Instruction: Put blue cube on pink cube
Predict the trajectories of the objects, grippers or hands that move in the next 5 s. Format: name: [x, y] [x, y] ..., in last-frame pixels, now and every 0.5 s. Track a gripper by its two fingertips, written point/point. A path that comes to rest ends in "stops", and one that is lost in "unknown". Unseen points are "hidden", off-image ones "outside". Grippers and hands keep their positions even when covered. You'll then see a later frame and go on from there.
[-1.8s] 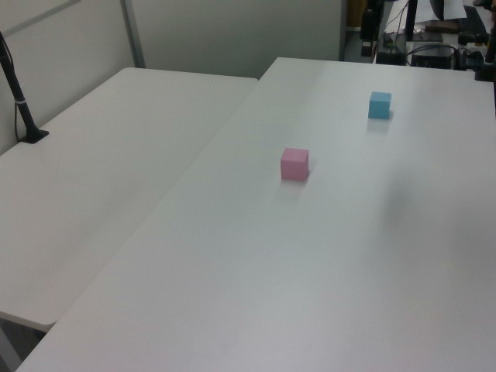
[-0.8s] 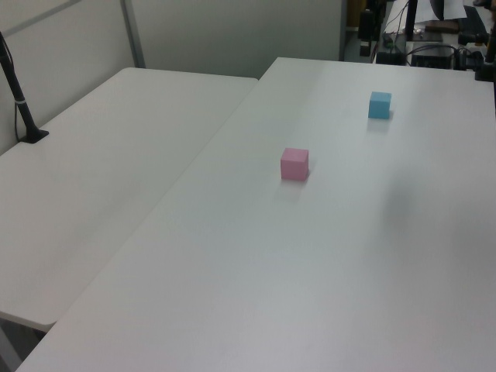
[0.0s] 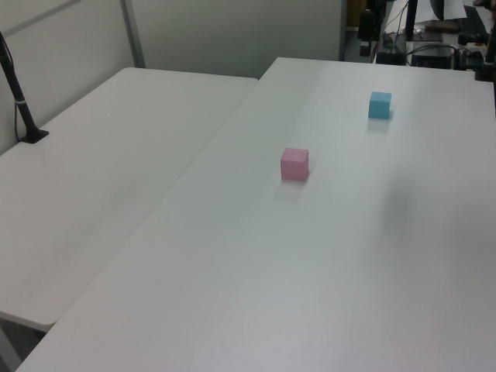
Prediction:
gripper: [374, 41]/[365, 56] [371, 43]/[363, 58] [371, 43]/[363, 58] [371, 43]/[364, 58] [370, 43]/[364, 58] [374, 41]/[367, 56] [374, 45]/[369, 60] [377, 59]/[371, 73] [374, 84]/[368, 99] [385, 83]/[380, 99] [385, 89]/[380, 106]

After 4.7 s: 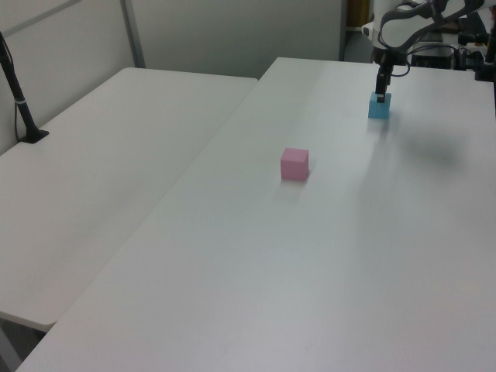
blue cube: [380, 105] [380, 105] [380, 105] [375, 92] [368, 77] [373, 67] [347, 86] [313, 111] [301, 132] [298, 142] [297, 144]
gripper: [387, 86]/[381, 102] [386, 88]/[380, 105] [386, 92]/[382, 109] [380, 90]/[376, 101] [372, 71]/[367, 82] [377, 64]/[373, 73] [353, 83]/[350, 92] [314, 107]/[309, 118] [306, 128]/[301, 141] [303, 135]/[298, 148] [304, 129]/[298, 148]

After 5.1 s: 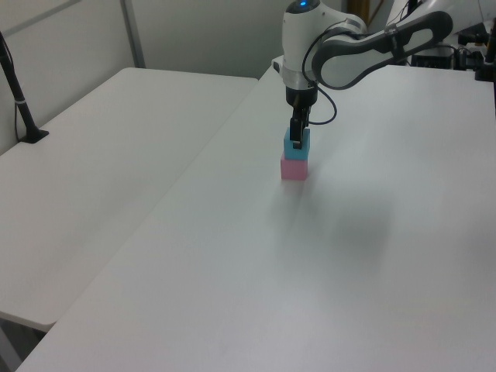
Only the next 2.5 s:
gripper: [304, 127]/[298, 148] [303, 119]/[292, 139] [334, 80]/[319, 95] [394, 33]/[378, 43] [386, 35]/[374, 45] unknown

